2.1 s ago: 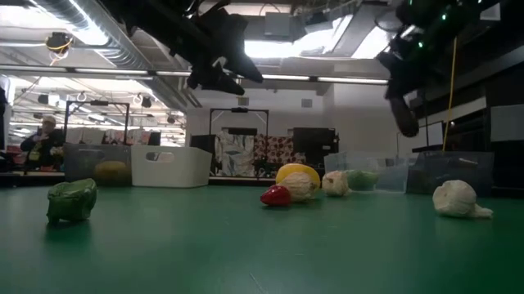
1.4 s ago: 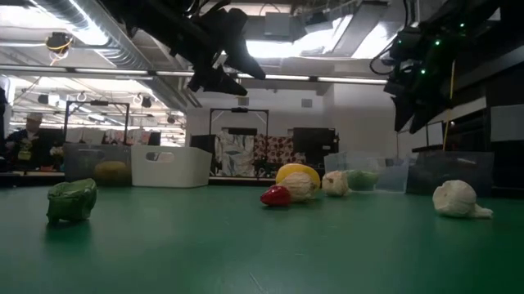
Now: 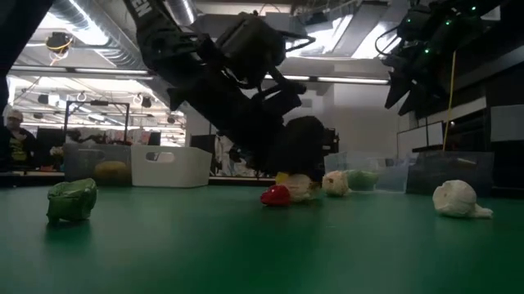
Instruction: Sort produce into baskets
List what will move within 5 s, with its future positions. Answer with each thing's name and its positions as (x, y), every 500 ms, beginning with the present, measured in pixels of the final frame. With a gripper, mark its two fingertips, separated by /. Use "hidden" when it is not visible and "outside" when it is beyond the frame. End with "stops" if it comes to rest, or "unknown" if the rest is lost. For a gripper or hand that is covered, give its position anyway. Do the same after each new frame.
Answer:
yellow lemon: (297, 179) (307, 154) (209, 98) (139, 107) (124, 135) (121, 151) stops
green pepper: (72, 201) (72, 201) (72, 201) (72, 201) (72, 201) (72, 201) (72, 201) (72, 201) (71, 201) (70, 201) (52, 194)
red pepper: (276, 196) (244, 205) (237, 207) stops
large garlic bulb: (299, 188) (431, 198) (458, 200) stops
robot's left gripper: (296, 185)/(319, 189) (306, 176)/(321, 177) (198, 94)/(213, 97) (127, 123)/(144, 126) (114, 127)/(138, 135) (183, 118)/(200, 111) (163, 90)/(169, 56) (154, 168)/(147, 155) (127, 228)/(119, 236) (126, 231)/(120, 236) (129, 224)/(127, 227)

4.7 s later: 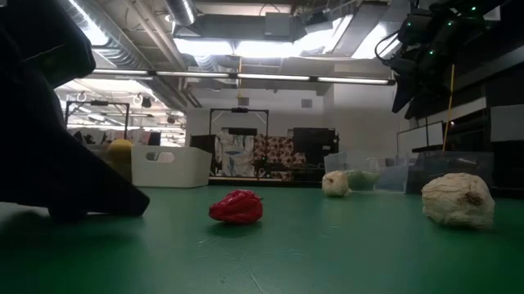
green pepper: (70, 201) (39, 189) (101, 166) (163, 143) (202, 129) (205, 129) (205, 131) hidden hidden hidden hidden
robot's left gripper: (126, 230)/(122, 235) (127, 208)/(124, 207) (212, 87)/(222, 83) (214, 106)/(222, 107) (201, 137)/(208, 138) (206, 135)/(213, 136) (203, 146)/(215, 146) (246, 116)/(261, 108) (295, 110)/(312, 99) (340, 147)/(363, 141) (332, 189)/(357, 186)
robot's right gripper: (395, 119)/(407, 125) (395, 119)/(407, 125) (395, 119)/(407, 125) (395, 119)/(407, 125) (396, 119)/(407, 125) (397, 120)/(408, 125) (397, 120)/(408, 125) (397, 120)/(408, 125) (397, 120)/(408, 125) (399, 124)/(410, 130) (399, 129)/(409, 134)

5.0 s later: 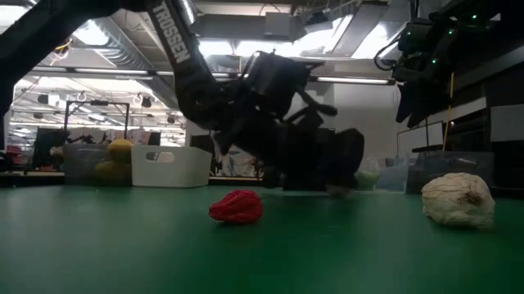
small garlic bulb: (338, 185) (335, 183) (314, 136) hidden hidden hidden hidden hidden hidden hidden hidden
robot's left gripper: (332, 189)/(357, 186) (334, 197)/(353, 194) (340, 153)/(356, 149) (167, 69)/(168, 47) outside outside outside (124, 16)/outside (229, 132)/(260, 116) (249, 195)/(290, 191) (229, 236)/(261, 252)

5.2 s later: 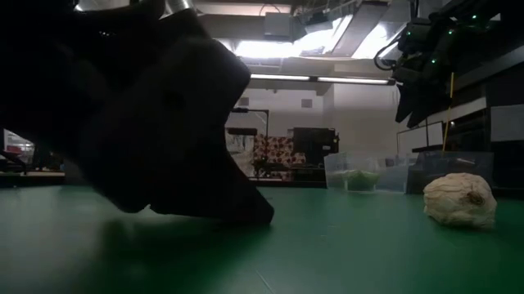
robot's left gripper: (232, 237)/(255, 249) (227, 203)/(240, 206) (181, 102)/(190, 104) (164, 90)/(172, 94) (177, 141)/(184, 144) (185, 142)/(200, 146) (272, 104)/(283, 90) (365, 77)/(382, 49) (471, 157)/(518, 149) (455, 222)/(502, 233) (462, 216)/(499, 222)
robot's right gripper: (398, 128)/(409, 134) (398, 128)/(409, 134) (398, 128)/(409, 134) (395, 126)/(406, 132) (395, 127)/(405, 132) (395, 127)/(405, 132) (395, 127)/(405, 132) (395, 127)/(406, 132) (396, 127)/(407, 133) (400, 139)/(412, 144) (400, 139)/(411, 144)

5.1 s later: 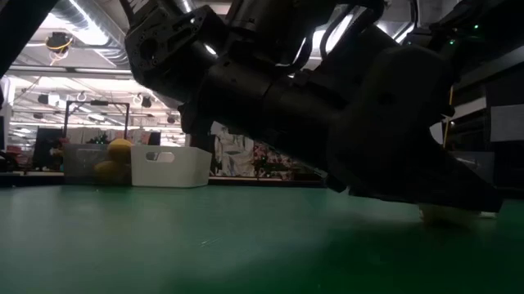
robot's left gripper: (461, 211)/(496, 215) (310, 128)/(312, 116) (19, 6)/outside outside outside outside outside outside (184, 46)/(200, 33) (395, 100)/(429, 86) (470, 144)/(522, 133)

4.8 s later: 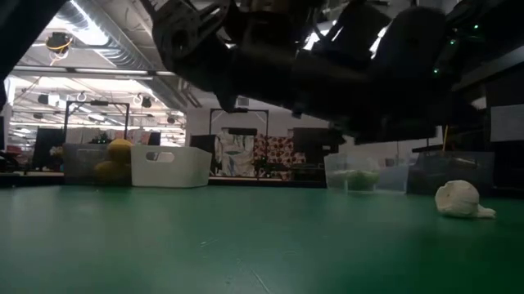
white garlic bulb with stem: (461, 200) (461, 200) (461, 200) (444, 187) (378, 135) hidden hidden hidden hidden hidden hidden
robot's left gripper: (438, 131)/(479, 117) (482, 192)/outside (475, 215)/(521, 219) (480, 210)/(508, 212) (344, 129)/(352, 123) outside outside outside outside outside outside
robot's right gripper: (401, 139)/(413, 145) (403, 140)/(415, 146) (403, 140)/(414, 146) (403, 140)/(414, 146) (403, 140)/(415, 146) (403, 140)/(415, 146) (403, 140)/(414, 146) (399, 138)/(410, 143) (402, 59)/(400, 77) outside/(440, 10) (453, 8)/(436, 36)

